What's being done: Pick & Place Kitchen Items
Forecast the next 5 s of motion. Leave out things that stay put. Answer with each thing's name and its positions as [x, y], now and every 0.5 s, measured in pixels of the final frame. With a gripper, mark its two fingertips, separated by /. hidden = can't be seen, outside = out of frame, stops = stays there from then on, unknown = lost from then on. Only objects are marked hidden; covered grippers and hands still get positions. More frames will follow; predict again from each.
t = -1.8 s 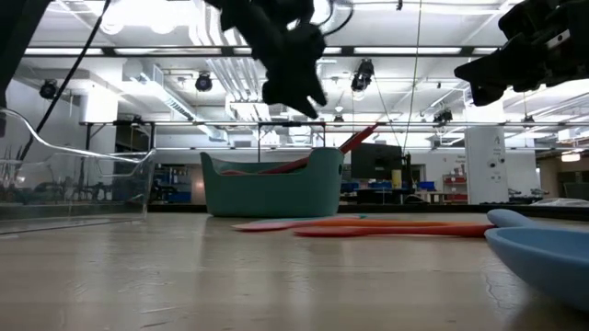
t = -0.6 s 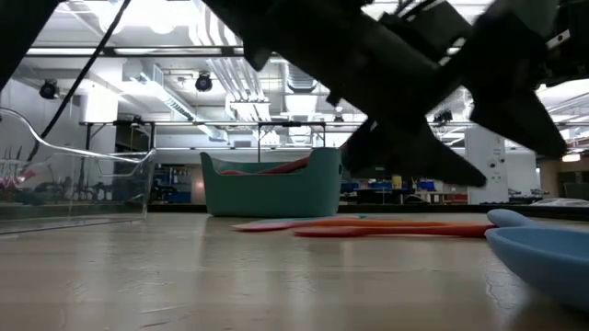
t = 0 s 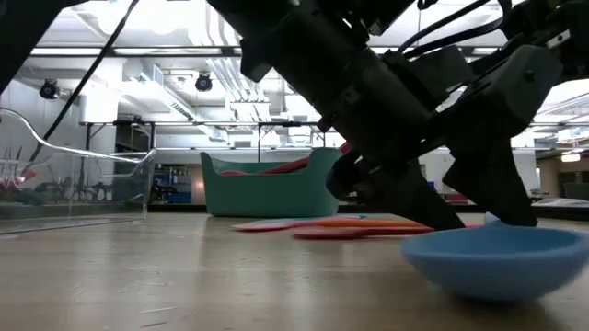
blue spoon: [497, 256] [368, 226] [311, 124] [284, 118] [274, 139] [267, 158] [266, 165] stops
robot's left gripper: [448, 222]/[510, 217] [420, 214]/[431, 215] [334, 110]/[339, 111] [296, 116]/[299, 118] [283, 142]/[285, 145] [281, 152]/[283, 156] [266, 111]/[271, 115] [219, 61]/[225, 57] [128, 101]/[126, 95] [77, 149]/[72, 142] [117, 177]/[111, 170]

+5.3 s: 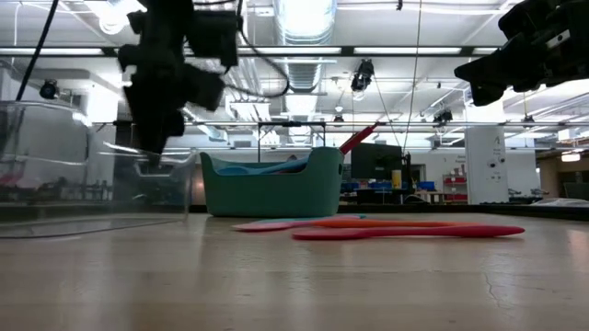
robot's left gripper: [156, 160]/[152, 151] [195, 115]/[187, 106] [203, 37]/[203, 37] [171, 37]/[170, 35] [134, 45]/[132, 43] [138, 52]/[137, 52] [140, 70]/[139, 69] [143, 100]/[141, 99] stops
robot's right gripper: [454, 73]/[454, 74] [454, 73]/[454, 74] [454, 73]/[454, 74] [454, 73]/[454, 74] [454, 73]/[454, 74] [454, 73]/[454, 73] [451, 54]/[451, 55] [424, 35]/[424, 36] [392, 102]/[391, 105] [452, 186]/[442, 191] [477, 224]/[458, 221]

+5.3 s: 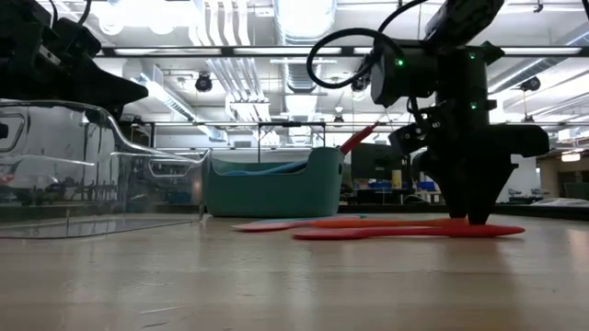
orange spatula: [395, 222] [402, 216] [366, 174] [297, 99] [266, 55] [266, 39] [256, 39] [227, 44] [206, 45] [209, 41] [208, 41]
robot's left gripper: [143, 101]/[142, 100] [143, 101]/[142, 100] [143, 101]/[142, 100] [143, 102]/[142, 100] [143, 102]/[142, 100] [143, 102]/[142, 101] [152, 59]/[151, 56] [162, 44]/[161, 38] [191, 38]/[185, 22] [211, 14]/outside [209, 8]/[208, 5]
robot's right gripper: [473, 233]/[457, 229] [464, 232]/[459, 231] [430, 195]/[429, 195] [324, 140]/[324, 140] [280, 97]/[280, 98] [268, 76]/[268, 77] [260, 63]/[261, 64] [219, 85]/[220, 86] [206, 79]/[206, 81] stops

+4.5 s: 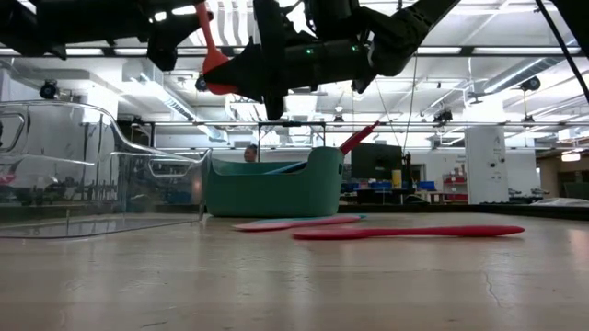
orange spatula: [209, 41] [208, 41] [191, 45] [120, 67] [86, 132] [93, 169] [100, 206] [103, 221] stops
robot's left gripper: [211, 14]/outside [209, 8]/[208, 5] [202, 21]/[201, 18] [148, 46]/[148, 41] [134, 110]/[135, 106] [133, 133]/[135, 126] [168, 108]/[170, 96] [214, 27]/[209, 13] [212, 29]/[207, 17] stops
robot's right gripper: [206, 78]/[207, 80] [206, 77]/[207, 79] [206, 83]/[208, 91] [211, 101]/[215, 114] [214, 111]/[219, 124] [212, 106]/[215, 117] [210, 106]/[212, 112] [230, 119]/[230, 121] [303, 147]/[300, 154] [318, 174]/[308, 185] [327, 232]/[316, 232]

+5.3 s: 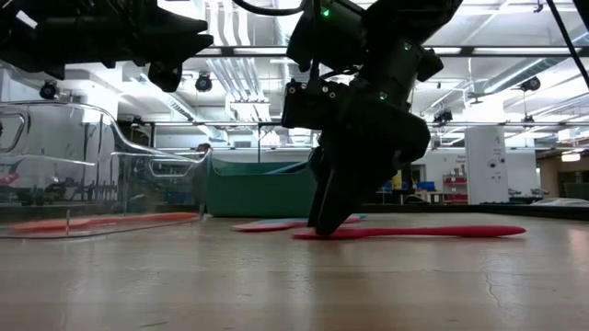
red spatula: [410, 232] [366, 169] [323, 107] [282, 51] [255, 18] [250, 18] [244, 18] [245, 14] [234, 15] [186, 36] [129, 62]
robot's left gripper: [212, 35]/[207, 23] [212, 38]/[207, 26] [211, 41]/[206, 29] [213, 35]/[206, 23] [223, 25]/[218, 13] [244, 22]/[238, 10] [247, 18]/[245, 11] [246, 12]/[245, 10] [238, 21]/[238, 19] [214, 34]/[214, 31] [128, 65]/[128, 63]
robot's right gripper: [327, 258]/[318, 252] [320, 243]/[317, 241] [264, 111]/[264, 112] outside outside outside outside outside outside/[217, 12] [235, 0]/[239, 20] [264, 27]/[263, 46]

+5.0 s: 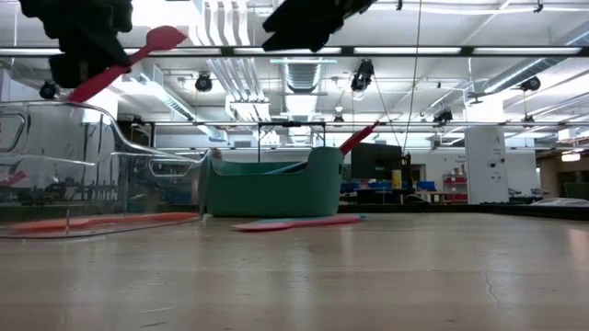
red spatula: [129, 62] [101, 120] [99, 166] [97, 212] [97, 222] stops
pink spatula: [294, 224] [294, 224] [294, 224] [294, 224] [294, 224] [294, 224] [295, 224] [299, 223] [303, 223] [307, 223] [308, 223]
robot's left gripper: [128, 65]/[128, 63] [105, 116]/[106, 113] [101, 138]/[103, 132] [167, 78]/[165, 57] outside outside outside stops
robot's right gripper: [264, 27]/[263, 46] [283, 77]/[283, 85] [288, 93]/[287, 98] [283, 97]/[279, 104] [271, 114]/[262, 125] [261, 194]/[248, 195] [260, 226]/[248, 222] [267, 232]/[256, 224] [255, 224]/[253, 222] [247, 203]/[247, 202] [244, 205]/[242, 202]

